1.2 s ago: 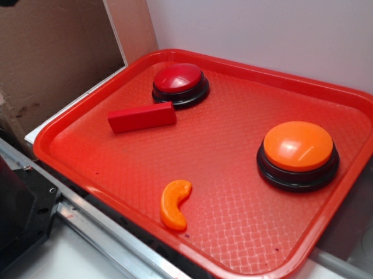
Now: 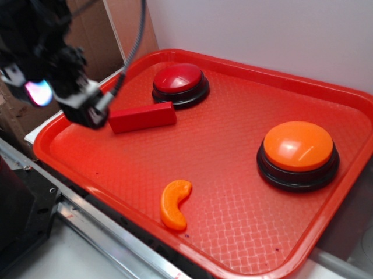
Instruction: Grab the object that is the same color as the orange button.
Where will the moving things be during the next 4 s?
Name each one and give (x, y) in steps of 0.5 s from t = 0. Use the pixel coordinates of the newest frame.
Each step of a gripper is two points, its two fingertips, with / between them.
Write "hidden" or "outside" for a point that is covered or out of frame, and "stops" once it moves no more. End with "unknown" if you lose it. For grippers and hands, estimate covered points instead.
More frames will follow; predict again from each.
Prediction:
orange curved toy fruit slice: (173, 204) (173, 204) (173, 204) (179, 208) (181, 209) (181, 209) (163, 194) (121, 149) (98, 105)
robot's right gripper: (47, 105)/(90, 121) (105, 164)/(154, 173) (141, 195)/(191, 206) (173, 210)/(222, 225) (189, 214)/(225, 224) (190, 217)/(217, 225) (159, 198)/(185, 208) (121, 146)/(144, 153) (102, 71)/(123, 76)

